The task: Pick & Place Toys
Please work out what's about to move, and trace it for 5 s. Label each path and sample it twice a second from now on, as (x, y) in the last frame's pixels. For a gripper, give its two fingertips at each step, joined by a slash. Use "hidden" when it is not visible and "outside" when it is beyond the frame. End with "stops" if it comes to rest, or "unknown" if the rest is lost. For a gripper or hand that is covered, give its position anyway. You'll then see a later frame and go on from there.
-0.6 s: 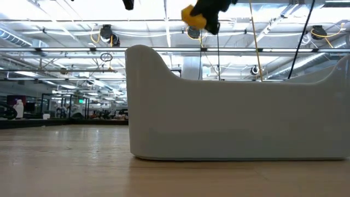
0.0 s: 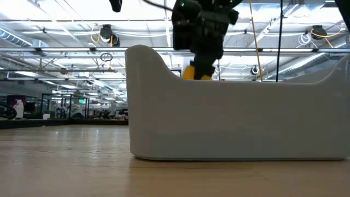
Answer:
robot's left gripper: outside outside outside outside outside outside outside outside (87, 13)/outside (87, 16)/(87, 14) (91, 39)/(91, 39)
robot's right gripper: (194, 78)/(193, 85) (209, 102)/(208, 106) (204, 105)/(202, 108) (205, 110)/(203, 113) (198, 94)/(198, 101) (182, 28)/(184, 36) (219, 20)/(220, 26) (243, 13)/(242, 13) (255, 28)/(255, 28) (255, 52)/(255, 52) (256, 66)/(256, 66)

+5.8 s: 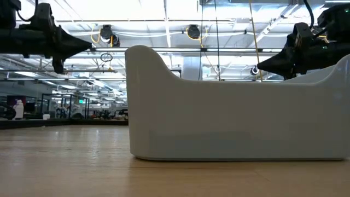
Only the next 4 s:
robot's left gripper: (93, 46)/(93, 45) (91, 49)/(91, 48) (91, 50)/(90, 49) stops
robot's right gripper: (258, 73)/(258, 73) (258, 73)/(258, 73) (258, 72)/(258, 72) (261, 54)/(261, 54) stops

